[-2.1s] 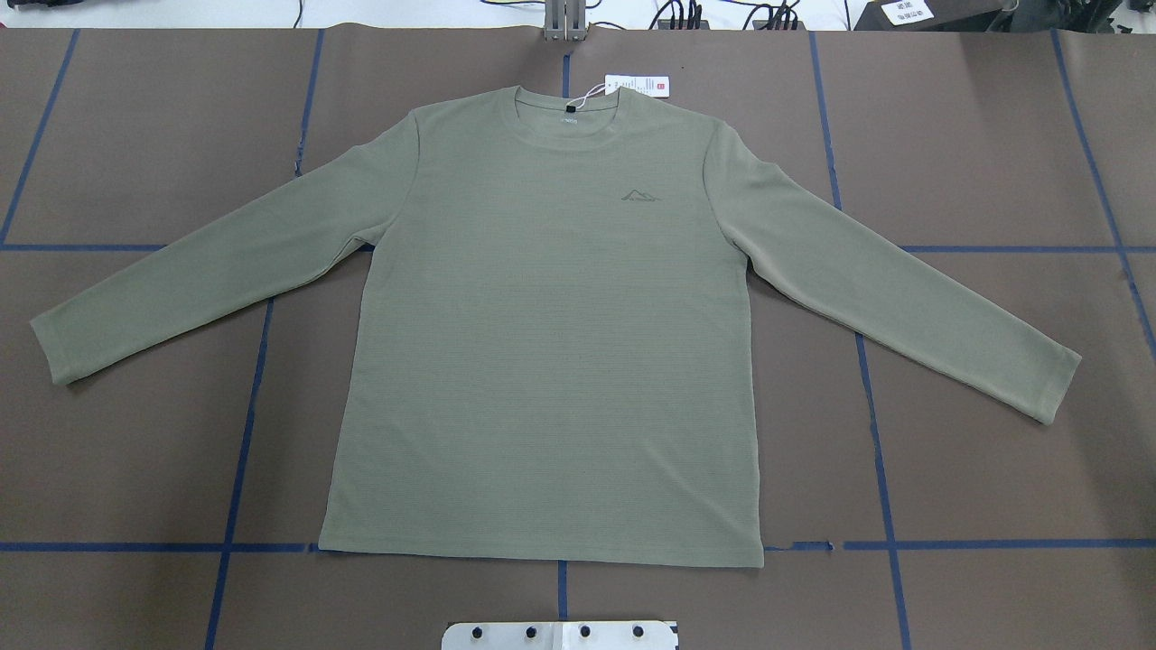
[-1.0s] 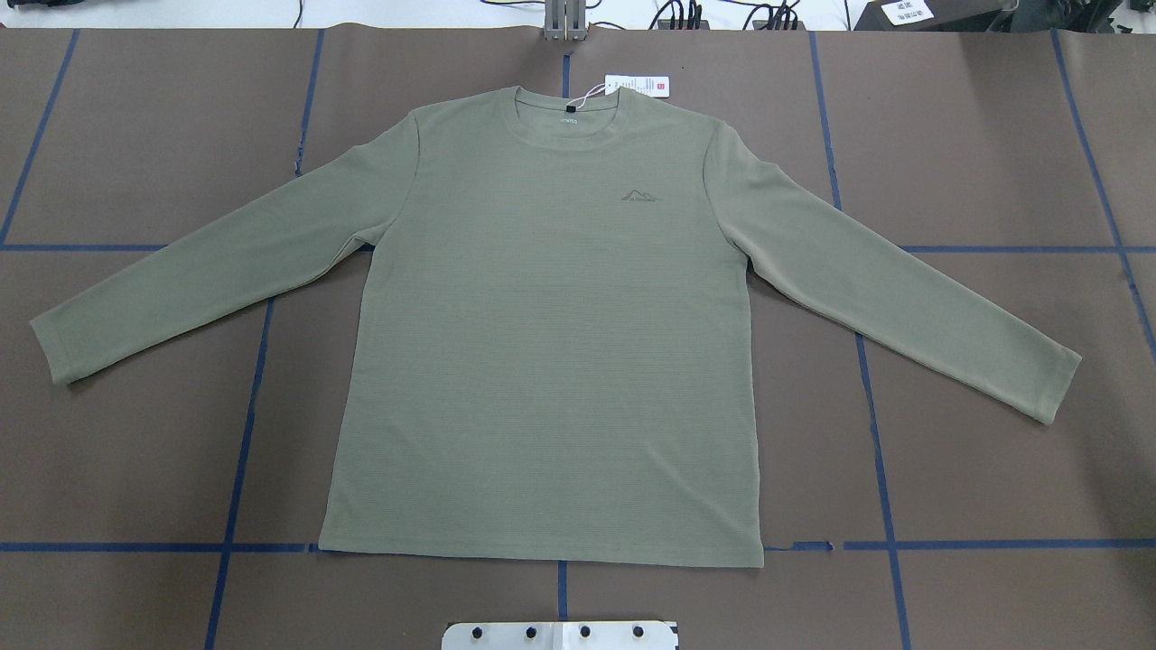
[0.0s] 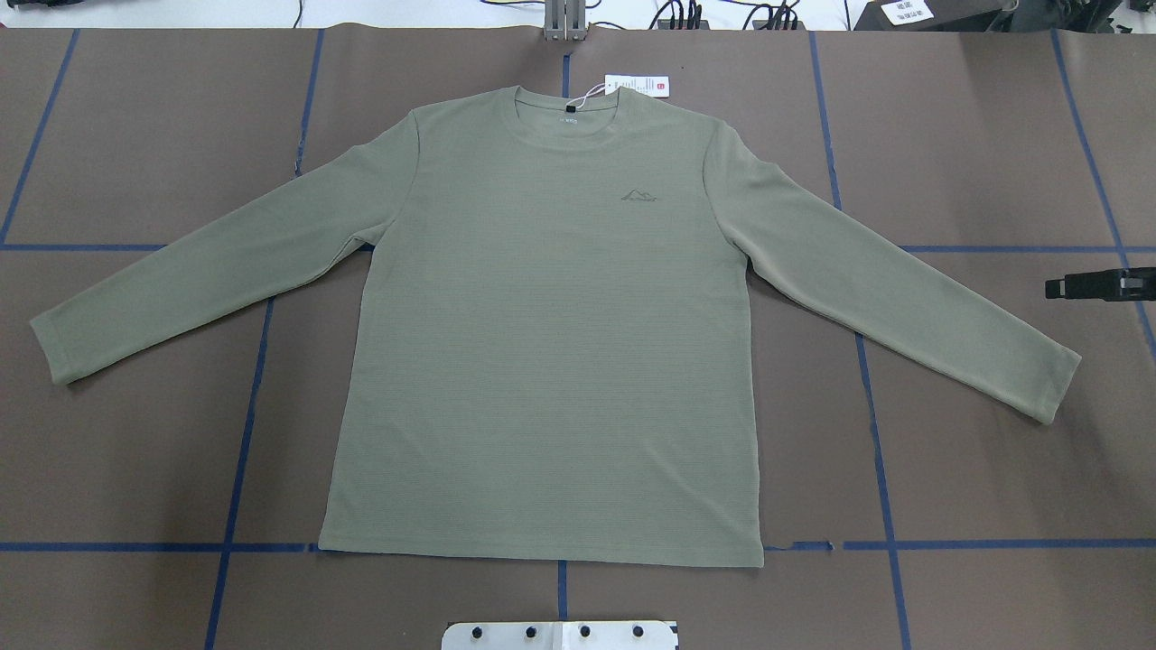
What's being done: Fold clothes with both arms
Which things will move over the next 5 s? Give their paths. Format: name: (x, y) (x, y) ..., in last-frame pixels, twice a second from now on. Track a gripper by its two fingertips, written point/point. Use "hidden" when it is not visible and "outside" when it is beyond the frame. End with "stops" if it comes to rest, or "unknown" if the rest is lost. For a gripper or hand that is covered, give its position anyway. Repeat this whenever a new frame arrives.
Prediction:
sage green long-sleeve shirt: (551, 323) (551, 323) (551, 323) (551, 323) (551, 323) (551, 323) (551, 323) (550, 322) (549, 321) (535, 321) (520, 324)
robot's right gripper: (1045, 287)/(1101, 286) (1052, 321)/(1100, 320) (1039, 342)/(1088, 340) (1032, 354)/(1078, 351) (1031, 356)/(1074, 353) (1034, 354)/(1061, 352) (1047, 354)/(1050, 353) (1035, 341)/(1037, 341) (998, 293)/(999, 294) (855, 204)/(857, 204) (615, 114)/(617, 115)

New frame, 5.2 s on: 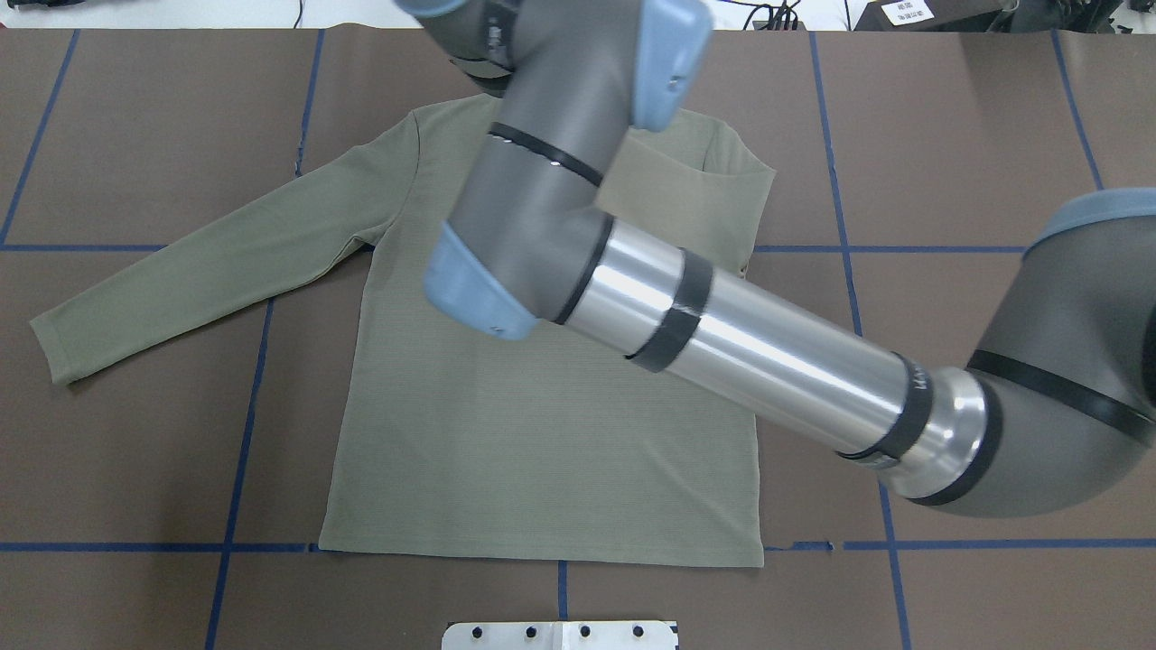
robot's left gripper: outside outside outside outside outside outside/(11, 239) (14, 299)/(71, 335) (33, 331)/(85, 369) (54, 348)/(93, 378) (59, 354)/(88, 377) (61, 359)/(82, 376)
robot's right gripper: (541, 99)/(543, 99) (453, 146)/(454, 146) (418, 157)/(424, 159) (388, 137)/(436, 154) (430, 104)/(503, 123) (613, 104)/(691, 109) (846, 146)/(923, 134) (954, 174)/(1029, 156) stops

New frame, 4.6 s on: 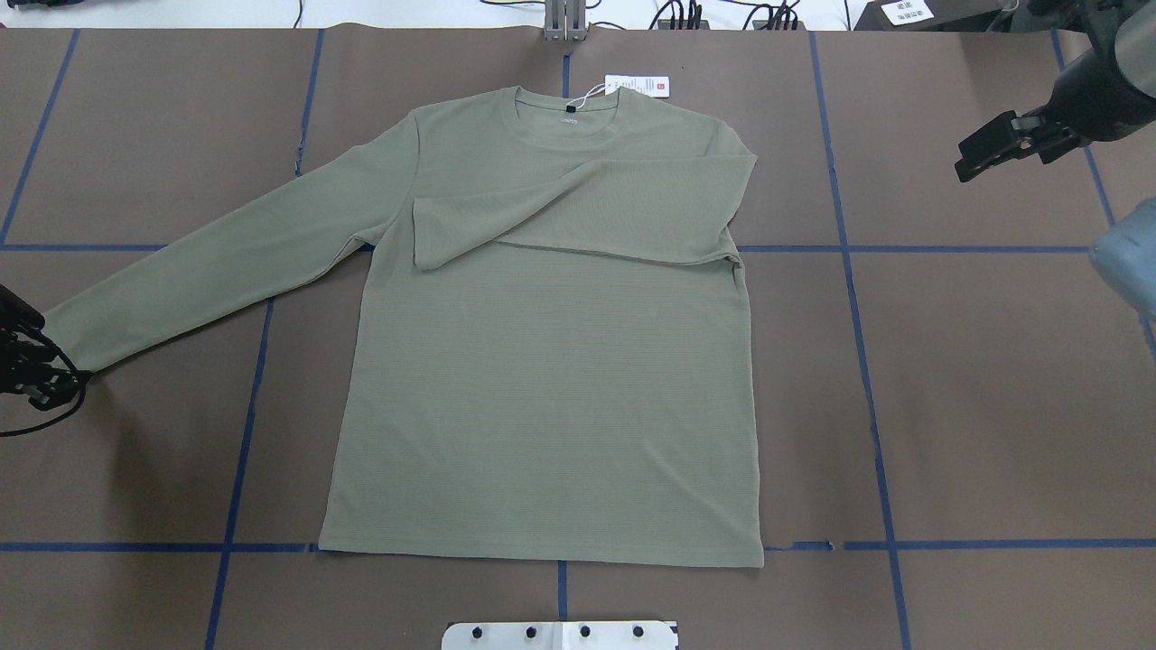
sage green long-sleeve shirt: (511, 325) (512, 325) (518, 324) (525, 324) (538, 326) (547, 329) stops
robot's left gripper: (58, 354)/(88, 377) (65, 364)/(76, 372) (83, 346)/(84, 347) (162, 207)/(163, 208) (307, 91)/(309, 92) (511, 75)/(512, 75) (641, 149)/(643, 149) (671, 193)/(686, 197) (619, 200)/(685, 218) (473, 174)/(538, 201) (306, 164)/(364, 200)
robot's right gripper: (960, 175)/(1035, 157) (959, 175)/(1035, 157) (961, 177)/(1036, 160) (988, 199)/(1063, 183) (1006, 207)/(1083, 192) (1008, 204)/(1085, 190) (1010, 198)/(1088, 184) (1010, 195)/(1088, 181) (983, 182)/(1059, 166) (840, 172)/(908, 150) (693, 176)/(762, 164)

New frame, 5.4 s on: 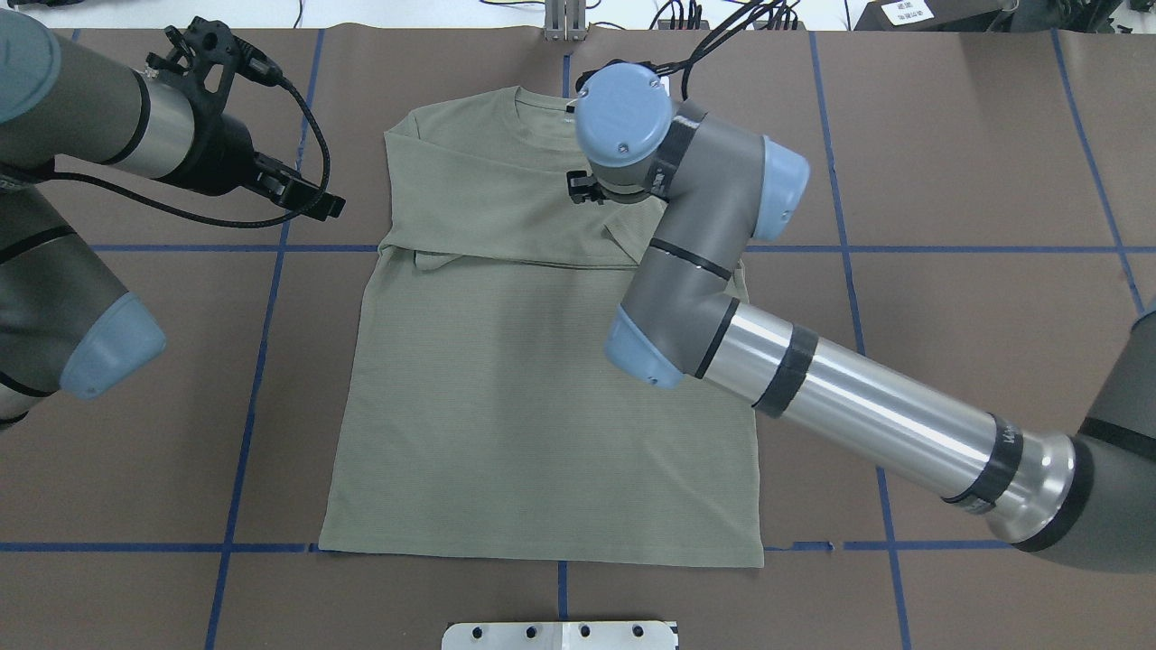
robot's right gripper: (603, 197)/(664, 187) (586, 214)/(635, 207) (587, 221)/(628, 215) (592, 222)/(618, 218) (598, 222)/(617, 218) (605, 222)/(615, 220) (619, 216)/(619, 215) (672, 185)/(673, 184) (709, 176)/(710, 176) (698, 185)/(721, 174) (674, 196)/(737, 183)

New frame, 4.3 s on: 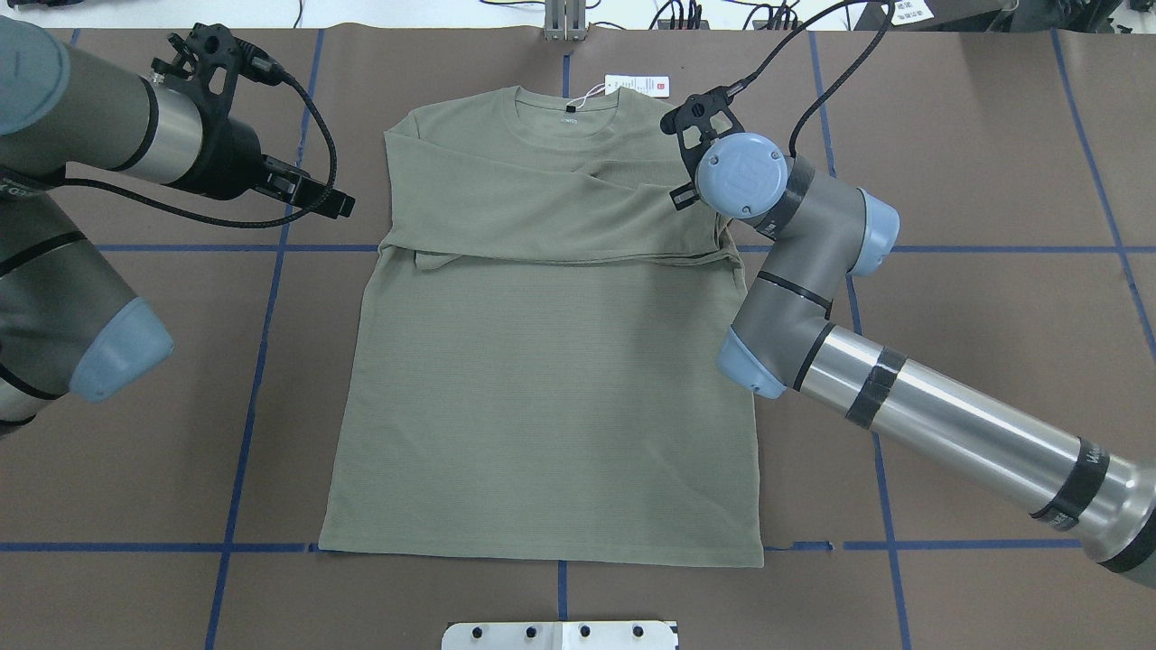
robot's left gripper: (291, 177)/(350, 206) (294, 176)/(353, 203) (287, 221)/(352, 233) (273, 353)/(336, 354) (307, 502)/(361, 490) (318, 539)/(361, 526) (317, 540)/(359, 528) (334, 535)/(349, 531) (344, 529)/(346, 529) (355, 525)/(357, 524) (359, 525)/(360, 524)
robot's right gripper: (709, 182)/(716, 178) (679, 189)/(732, 172) (679, 252)/(748, 254) (692, 401)/(764, 419) (693, 489)/(763, 511) (692, 496)/(763, 518) (692, 499)/(762, 520) (691, 502)/(761, 522) (696, 505)/(764, 527) (718, 522)/(784, 550) (726, 525)/(785, 548)

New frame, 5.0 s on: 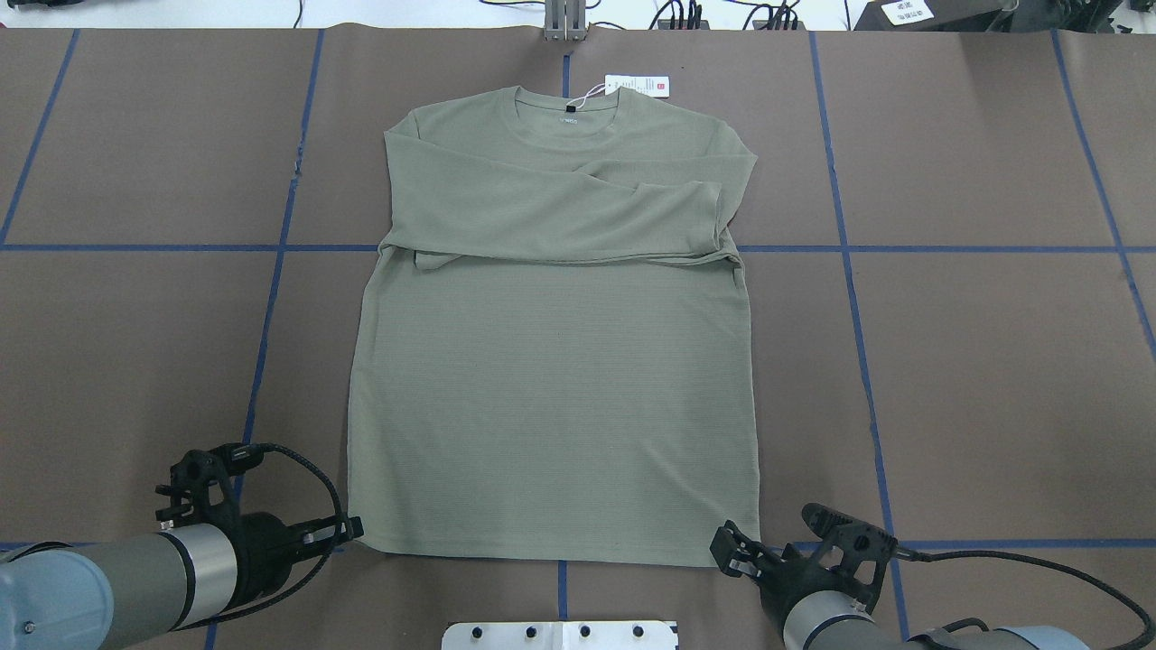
sage green long-sleeve shirt: (558, 334) (558, 334) (558, 334) (559, 334) (560, 374) (560, 435) (555, 349) (547, 323) (549, 320) stops
robot's left gripper: (358, 525)/(360, 524) (357, 525)/(359, 524) (356, 525)/(358, 524) (358, 525)/(359, 525) (329, 577)/(331, 576) (277, 589)/(279, 588) (306, 405)/(309, 405) (288, 308)/(290, 307) (333, 226)/(335, 226) (352, 212)/(354, 212) (347, 190)/(349, 190)
robot's right gripper: (726, 526)/(784, 549) (725, 542)/(777, 561) (732, 548)/(763, 560) (746, 548)/(748, 549) (807, 581)/(810, 582) (842, 567)/(845, 568) (754, 402)/(757, 402) (729, 259)/(731, 259) (721, 239)/(723, 240) (706, 215)/(708, 215) (719, 173)/(721, 173)

